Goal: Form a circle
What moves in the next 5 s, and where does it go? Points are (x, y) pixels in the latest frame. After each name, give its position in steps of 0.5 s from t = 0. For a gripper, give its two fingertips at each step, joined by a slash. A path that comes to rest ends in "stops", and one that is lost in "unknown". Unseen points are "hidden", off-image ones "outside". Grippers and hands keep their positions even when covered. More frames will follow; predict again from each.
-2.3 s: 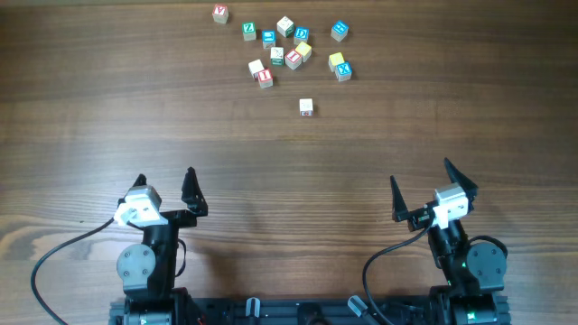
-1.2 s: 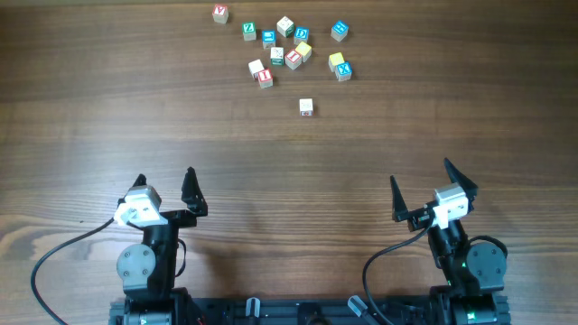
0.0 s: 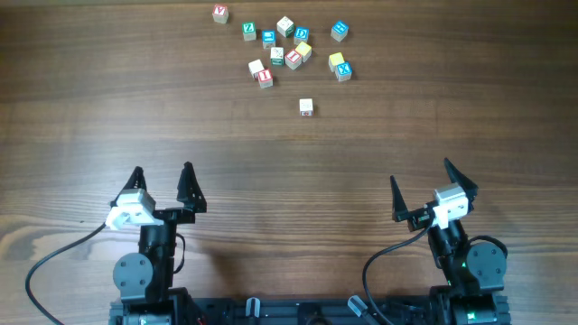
robot's left gripper: (141, 168)/(187, 163) (142, 146)/(186, 136) (183, 47)/(229, 31) (255, 41)/(266, 41) (292, 85)/(301, 85) (298, 100)/(319, 100) (300, 104)/(317, 104) stops

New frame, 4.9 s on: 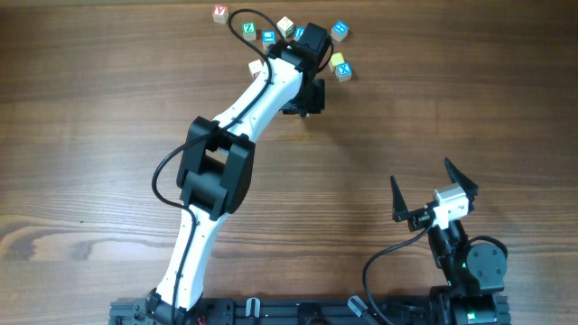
white picture block: (306, 107) (305, 108) (303, 107) (298, 100) (234, 96) (264, 127) hidden hidden hidden (274, 135) (274, 135)
robot's left gripper: (300, 109)/(315, 109) (300, 108)/(316, 108) (298, 104)/(310, 104) (296, 97)/(303, 97) (230, 93)/(237, 90) (268, 127)/(275, 124) (269, 133)/(277, 130) (265, 136)/(283, 129) (267, 135)/(280, 130) (266, 135)/(280, 129) (258, 136)/(284, 125)

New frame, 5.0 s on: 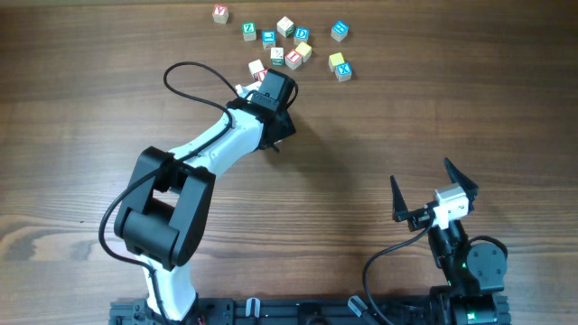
red letter I block: (265, 79) (265, 79) (265, 79) (265, 79) hidden hidden hidden hidden hidden hidden (286, 111)
robot's left gripper: (259, 136)/(283, 125) (247, 128)/(276, 117) (241, 28)/(241, 28) (248, 67)/(269, 61) (258, 79)/(279, 74) (260, 79)/(278, 75) (259, 76)/(274, 72) (259, 78)/(271, 75) (259, 78)/(271, 75) (263, 79)/(274, 78) (284, 110)/(295, 110)

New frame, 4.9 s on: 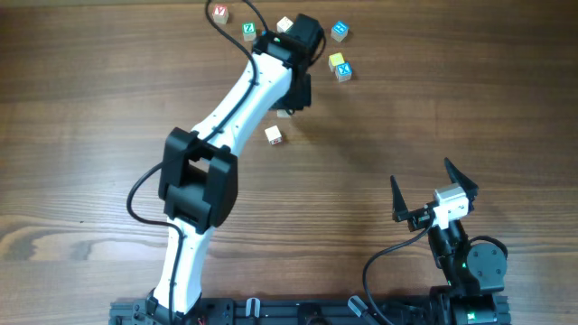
red letter I block: (284, 108) (300, 126) (297, 132) (295, 132) (294, 132) stops
robot's left gripper: (281, 104)/(292, 105) (297, 121)/(309, 123) (295, 127)/(308, 130) (293, 130)/(305, 132) (290, 127)/(301, 130) (286, 126)/(303, 131) (289, 127)/(298, 130) (285, 126)/(301, 131) (288, 117)/(308, 124) (265, 72)/(289, 76) (177, 58)/(215, 43)

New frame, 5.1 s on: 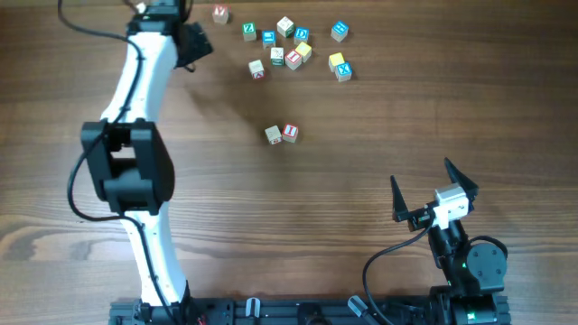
blue letter X block: (343, 71) (343, 71) (343, 71) (343, 71) (343, 71) (343, 71) (343, 71) hidden hidden hidden (357, 97)
robot's left gripper: (164, 66)/(201, 48) (153, 72)/(189, 52) stops
robot's right gripper: (393, 176)/(443, 159) (393, 176)/(443, 159) (394, 176)/(443, 159) (397, 175)/(448, 159) (412, 143)/(464, 130) (382, 12)/(427, 11) (357, 34)/(371, 33) (340, 78)/(359, 73) (337, 73)/(351, 69) (340, 69)/(348, 66) (358, 73)/(369, 70)

